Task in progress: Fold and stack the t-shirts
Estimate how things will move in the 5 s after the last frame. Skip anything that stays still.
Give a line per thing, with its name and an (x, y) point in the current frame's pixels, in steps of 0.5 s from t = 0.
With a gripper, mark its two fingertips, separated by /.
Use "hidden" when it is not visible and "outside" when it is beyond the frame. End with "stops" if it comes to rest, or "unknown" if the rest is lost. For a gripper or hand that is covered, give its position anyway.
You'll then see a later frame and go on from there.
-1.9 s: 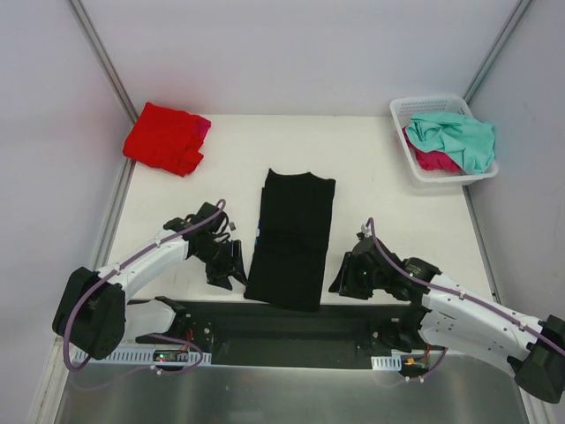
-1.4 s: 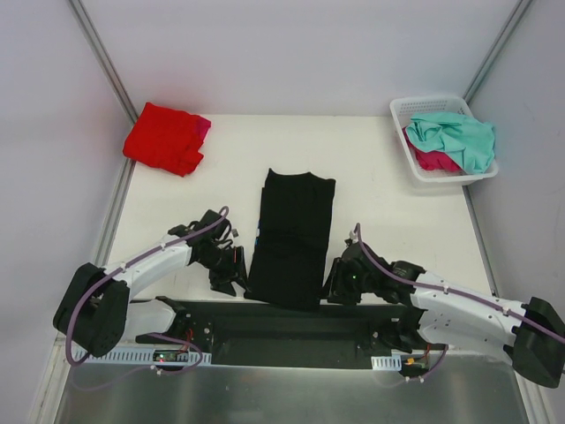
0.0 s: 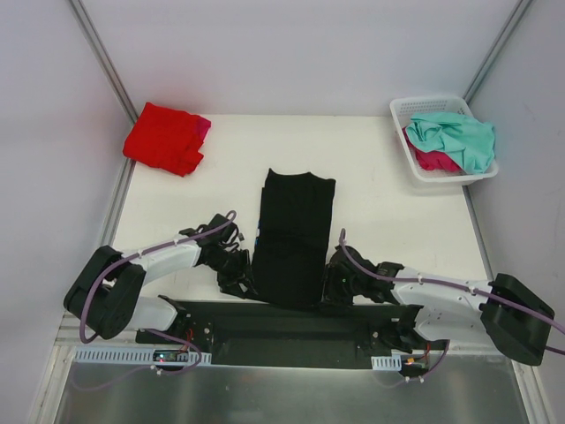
black t-shirt with daisy print: (292, 241) (292, 241) (293, 242) (295, 244) (299, 242) (304, 237) (306, 229) (306, 227) (307, 222) (308, 212) (308, 206)
robot's left gripper: (245, 295)/(257, 291) (249, 294)/(258, 291) (254, 292)/(255, 292) (259, 296)/(260, 295) (257, 297)/(258, 296) (264, 262)/(265, 262) (267, 236)/(269, 236) (270, 222)/(271, 222) (279, 197)/(281, 197) (283, 182)/(285, 182) (285, 169)/(286, 169)
robot's right gripper: (312, 303)/(321, 306) (311, 304)/(317, 306) (311, 304)/(312, 304) (314, 301)/(315, 301) (328, 298)/(329, 298) (342, 266)/(343, 266) (346, 247)/(347, 248) (344, 229)/(345, 229) (349, 210)/(350, 210) (349, 196)/(350, 196) (349, 182)/(350, 183)

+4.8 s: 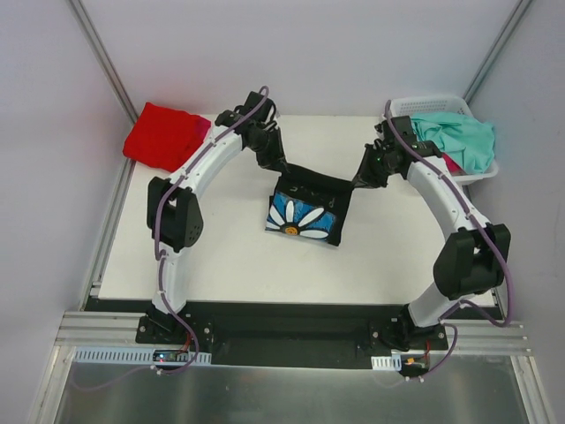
robot's left gripper: (287, 170)/(289, 170) (280, 173)/(281, 173) (281, 174)/(282, 174) (281, 178)/(282, 177) (270, 182)/(288, 174) (259, 183)/(282, 173) (253, 202)/(277, 191) (260, 202)/(284, 192) (261, 209)/(285, 198) (264, 208)/(282, 200) (265, 215)/(271, 212)
robot's right gripper: (352, 185)/(353, 185) (342, 183)/(342, 183) (342, 182)/(343, 182) (341, 187)/(341, 188) (341, 188)/(344, 190) (344, 179)/(352, 183) (336, 214)/(345, 217) (336, 219)/(344, 221) (336, 223)/(343, 226) (334, 218)/(341, 220) (334, 218)/(341, 220)

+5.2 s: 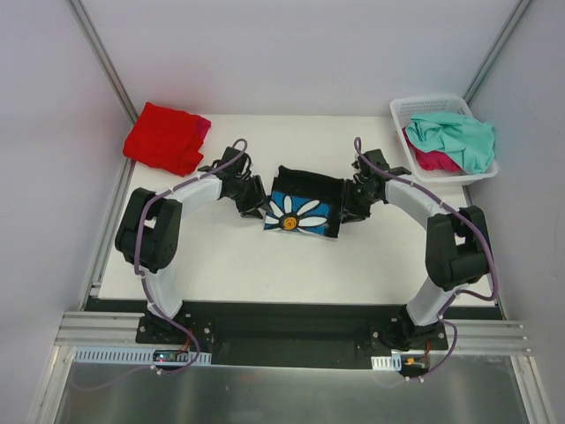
black t-shirt with daisy print: (305, 203) (305, 201) (305, 202) (304, 203) (305, 210) (305, 223) (305, 226) (305, 227) (306, 229) (309, 235) (309, 236)
robot's left gripper: (264, 216)/(273, 211) (272, 210)/(275, 208) (275, 215)/(276, 214) (275, 212)/(276, 212) (274, 213)/(275, 212) (277, 224)/(279, 223) (274, 225)/(276, 224) (269, 229)/(275, 227) (263, 234)/(275, 230) (255, 226)/(276, 220) (263, 207)/(286, 201)
robot's right gripper: (335, 219)/(341, 221) (336, 219)/(342, 221) (333, 219)/(339, 221) (329, 221)/(330, 222) (330, 225)/(331, 225) (326, 258)/(328, 258) (324, 244)/(329, 244) (326, 249)/(331, 249) (306, 228)/(311, 229) (311, 246)/(315, 247) (313, 247)/(317, 247)

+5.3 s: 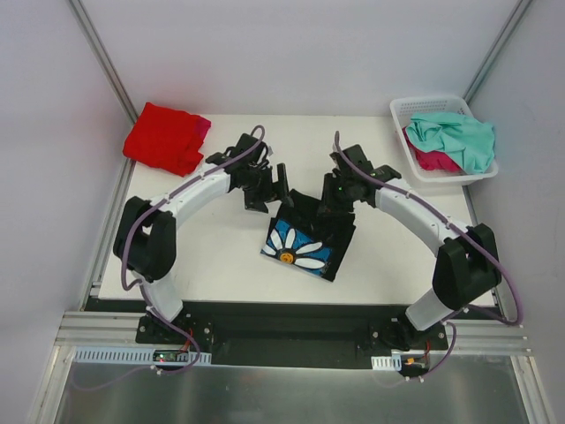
robot's left gripper: (270, 210)/(293, 205) (286, 219)/(308, 213) (275, 240)/(297, 235) (272, 236)/(295, 231) (230, 230)/(257, 225) (224, 233)/(252, 228) (231, 234)/(259, 229) (239, 233)/(266, 226) (237, 224)/(264, 217) (200, 160)/(227, 152) (173, 164)/(198, 155)
robot's right gripper: (319, 213)/(323, 214) (344, 218)/(348, 219) (343, 230)/(347, 230) (346, 221)/(349, 221) (359, 237)/(363, 237) (356, 242)/(359, 242) (350, 241)/(353, 241) (343, 241)/(346, 241) (345, 229)/(349, 229) (363, 230)/(370, 230) (367, 244)/(375, 245)

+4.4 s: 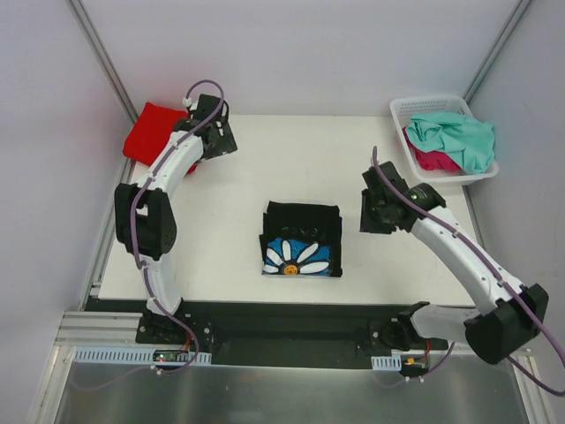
folded red and pink t-shirt stack: (166, 139) (166, 139) (166, 139) (166, 139) (166, 139) (165, 140) (169, 148) (175, 159) (208, 194) (229, 209) (230, 209)
robot's left gripper: (201, 160)/(228, 152) (174, 165)/(198, 155) (164, 152)/(191, 148) (166, 157)/(193, 155) (170, 161)/(197, 160) (174, 164)/(186, 163) (180, 168)/(182, 167) (188, 184)/(192, 183) (225, 217)/(228, 216) (247, 234)/(265, 232) (240, 210)/(272, 205)
robot's right gripper: (362, 229)/(370, 229) (367, 244)/(375, 245) (364, 251)/(372, 251) (359, 252)/(367, 252) (355, 243)/(363, 244) (358, 245)/(366, 245) (358, 246)/(365, 246) (357, 243)/(364, 243) (357, 245)/(365, 245) (355, 248)/(363, 248) (347, 250)/(355, 249)

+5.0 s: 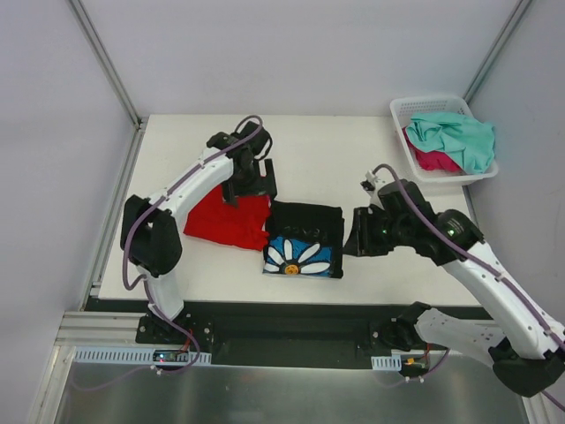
robot's left gripper: (239, 207)/(271, 202) (196, 235)/(227, 230) (192, 235)/(223, 229) (196, 235)/(227, 229) (195, 234)/(225, 227) (195, 233)/(226, 226) (195, 229)/(226, 222) (245, 235)/(276, 232) (259, 254)/(287, 249) (267, 257)/(292, 249) (275, 261)/(300, 254)
robot's right gripper: (344, 250)/(353, 249) (299, 248)/(305, 247) (261, 226)/(266, 225) (237, 232)/(242, 232) (234, 237)/(238, 237) (247, 234)/(251, 234) (256, 226)/(261, 225) (305, 222)/(312, 222) (342, 244)/(350, 245) (349, 257)/(358, 259) (349, 256)/(358, 258)

